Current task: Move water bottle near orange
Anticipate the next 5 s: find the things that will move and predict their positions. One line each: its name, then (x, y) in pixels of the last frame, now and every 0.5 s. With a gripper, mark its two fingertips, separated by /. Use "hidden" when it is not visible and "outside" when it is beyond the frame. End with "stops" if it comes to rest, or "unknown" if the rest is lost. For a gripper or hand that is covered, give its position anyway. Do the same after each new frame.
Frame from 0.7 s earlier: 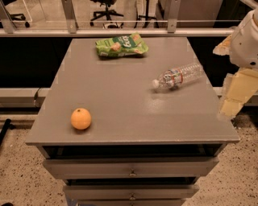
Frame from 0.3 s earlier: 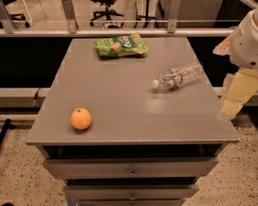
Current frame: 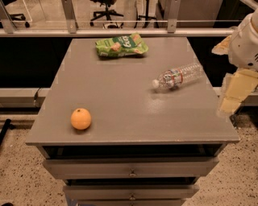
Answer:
clear plastic water bottle: (179, 76) (179, 76) (179, 76) (179, 76) (178, 76) (175, 73) (173, 66) (160, 67) (140, 72) (120, 81) (111, 89)
robot gripper with yellow fingers: (221, 116)/(212, 51) (211, 103)/(198, 49) (202, 98)/(187, 51) (195, 97)/(180, 54) (189, 90)/(179, 60) (183, 81)/(179, 63) (181, 75)/(177, 57) (169, 76)/(166, 58) (149, 82)/(147, 62) (129, 92)/(129, 70) (119, 100)/(120, 78)

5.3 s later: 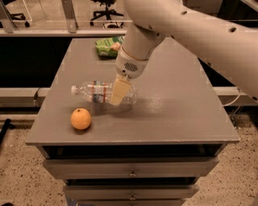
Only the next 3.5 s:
clear plastic water bottle: (106, 93) (103, 96) (102, 99) stops
robot gripper with yellow fingers: (114, 104)/(115, 82) (112, 108)/(113, 85) (111, 109)/(112, 87) (112, 113)/(116, 78) (114, 116)/(119, 69) (121, 117)/(128, 60) (141, 113)/(150, 54) (170, 107)/(173, 47)

